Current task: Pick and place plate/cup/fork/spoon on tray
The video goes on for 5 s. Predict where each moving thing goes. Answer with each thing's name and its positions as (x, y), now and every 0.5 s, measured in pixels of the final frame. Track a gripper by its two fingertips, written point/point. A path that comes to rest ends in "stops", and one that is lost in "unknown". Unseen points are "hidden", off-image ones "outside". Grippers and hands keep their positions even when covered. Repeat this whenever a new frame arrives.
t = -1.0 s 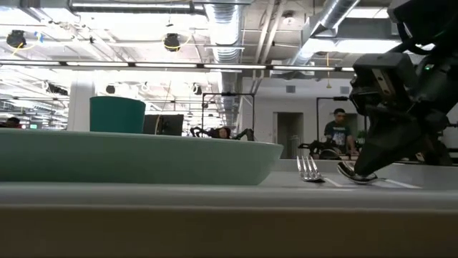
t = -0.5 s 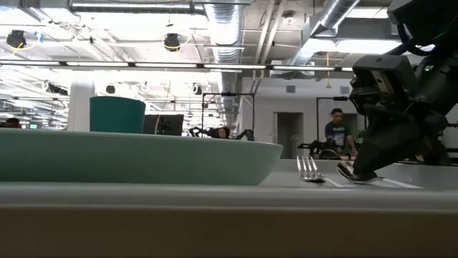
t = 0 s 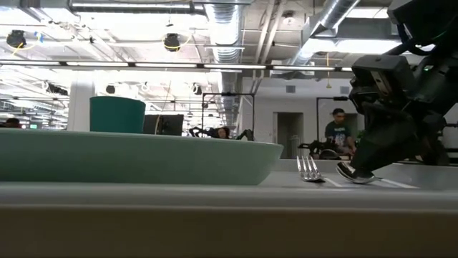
robot's left gripper: outside outside outside outside outside outside outside outside (115, 41)/(107, 23) (111, 45)/(98, 30) (110, 47)/(97, 35)
robot's right gripper: (353, 165)/(358, 171) (346, 152)/(354, 164) (328, 62)/(331, 85) outside outside outside outside (371, 4)/(358, 22) (370, 30)/(357, 45) (370, 56)/(358, 69) (373, 71)/(361, 82)

